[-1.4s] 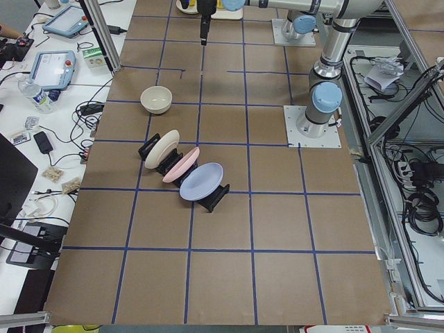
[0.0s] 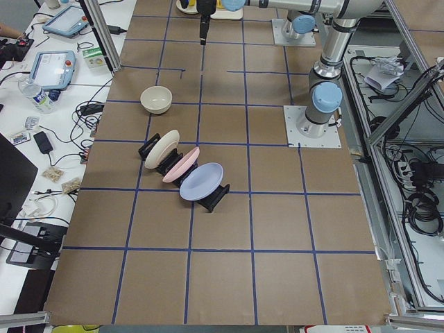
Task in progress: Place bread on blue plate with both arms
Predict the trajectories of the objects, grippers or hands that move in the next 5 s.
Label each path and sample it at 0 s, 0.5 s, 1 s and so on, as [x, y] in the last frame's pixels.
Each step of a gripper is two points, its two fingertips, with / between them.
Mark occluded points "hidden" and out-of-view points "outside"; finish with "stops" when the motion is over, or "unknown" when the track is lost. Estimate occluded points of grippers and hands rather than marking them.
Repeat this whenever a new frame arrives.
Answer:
robot's right gripper: outside outside outside outside outside outside [226, 0]/outside [225, 4]/outside [225, 7]/outside [225, 9]/[224, 2] [225, 10]/[225, 5]

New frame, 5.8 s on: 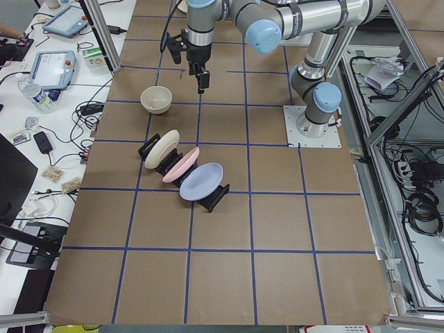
blue plate: [201, 181] [201, 181] [201, 181] [202, 181] [203, 181] [210, 172] [224, 150] [239, 128] [229, 101] [213, 73] [203, 58]
robot's left gripper: [200, 91]/[193, 74] [210, 142]/[199, 124] [215, 185]/[203, 167] [218, 198]/[208, 184] [214, 193]/[214, 193] [214, 192]/[214, 192] [230, 181]/[230, 181] [251, 148]/[251, 148] [238, 106]/[238, 106] [216, 81]/[216, 81] [203, 64]/[203, 64]
robot's right gripper: [227, 2]/[227, 1] outside outside outside [216, 4]/[217, 2] [212, 4]/[213, 3] [212, 4]/[212, 2] [211, 3]/[212, 1] [212, 4]/[212, 2] [213, 7]/[213, 6] [209, 13]/[209, 12]

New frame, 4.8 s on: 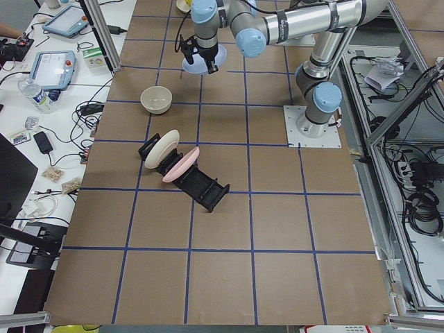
yellow ridged bread: hidden hidden [206, 17] [202, 31] [199, 44] [199, 55] [202, 62] [202, 64] stops
robot's left gripper: [210, 72]/[210, 72] [202, 63]/[202, 63] [202, 72]/[202, 72] [205, 76]/[204, 75] [203, 77]/[203, 68] [208, 61]/[208, 48] [210, 51]/[209, 38] [209, 52]/[208, 37] [209, 53]/[208, 38] [208, 54]/[208, 40] [209, 56]/[208, 42]
robot's right gripper: [211, 10]/[211, 9] [208, 15]/[208, 14] [205, 25]/[205, 23] [200, 38]/[200, 37] [197, 52]/[197, 50] [197, 62]/[197, 61] [201, 68]/[201, 66] [200, 70]/[200, 64] [199, 66]/[199, 58] [200, 40]/[200, 31] [212, 2]/outside

